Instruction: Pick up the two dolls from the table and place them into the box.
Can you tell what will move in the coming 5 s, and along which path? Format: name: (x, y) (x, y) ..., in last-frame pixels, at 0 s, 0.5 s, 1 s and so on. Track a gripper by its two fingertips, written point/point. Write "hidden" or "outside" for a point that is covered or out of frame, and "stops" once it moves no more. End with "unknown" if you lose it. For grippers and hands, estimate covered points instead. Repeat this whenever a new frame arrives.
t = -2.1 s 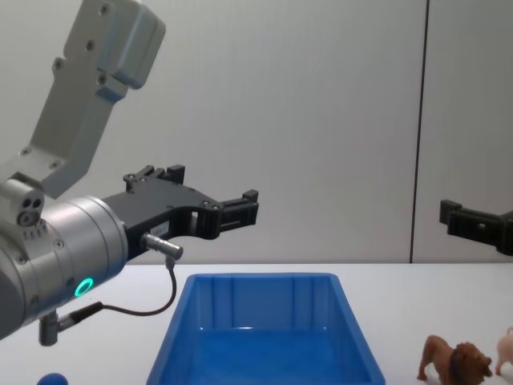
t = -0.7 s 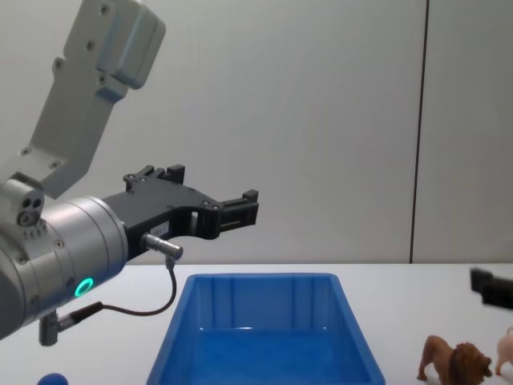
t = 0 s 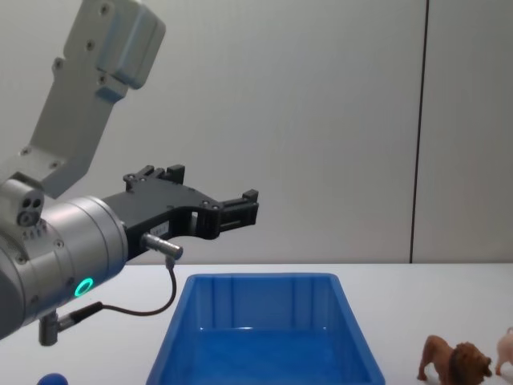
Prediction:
pink toy pig: (507, 351) (506, 352) (503, 343) (495, 298) (440, 241) (340, 260) (257, 330) (245, 333) stops
robot's right gripper: outside (511, 376)/outside (507, 379)/outside (500, 322)/outside (436, 243)/(457, 235) (335, 223)/(355, 215) (249, 249)/(293, 230) (297, 269)/(351, 243) (381, 307)/(435, 280) (416, 353)/(471, 327) outside/(474, 367)

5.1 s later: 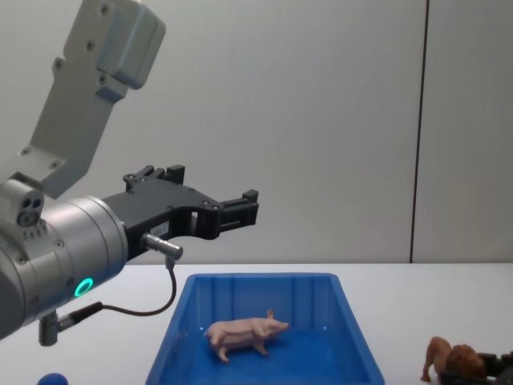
brown toy lion: (454, 364) (441, 317) (376, 248) (324, 280) (297, 379) stops
robot's left gripper: (180, 176)/(248, 201) (180, 176)/(248, 201) (180, 176)/(248, 201) (180, 176)/(248, 201) (180, 176)/(248, 201) (180, 176)/(248, 201) (154, 190)/(223, 217) (85, 253)/(158, 280) (31, 329)/(108, 353) (9, 370)/outside outside
robot's right gripper: (442, 383)/(475, 368) (448, 337)/(472, 324) (381, 240)/(405, 228) (286, 231)/(316, 216) (273, 254)/(325, 223) (339, 271)/(389, 236) (397, 281)/(448, 247) (414, 284)/(466, 249) (419, 285)/(471, 250) stops

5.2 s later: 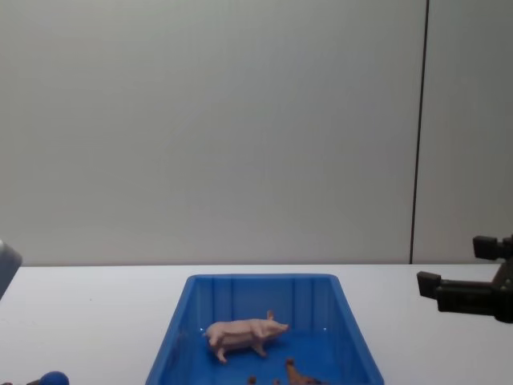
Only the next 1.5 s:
round blue toy: (54, 380) (71, 338) (142, 266) (282, 325)
robot's left gripper: outside (55, 351)/(86, 362) (135, 261)/(160, 271) (221, 212)/(275, 235)

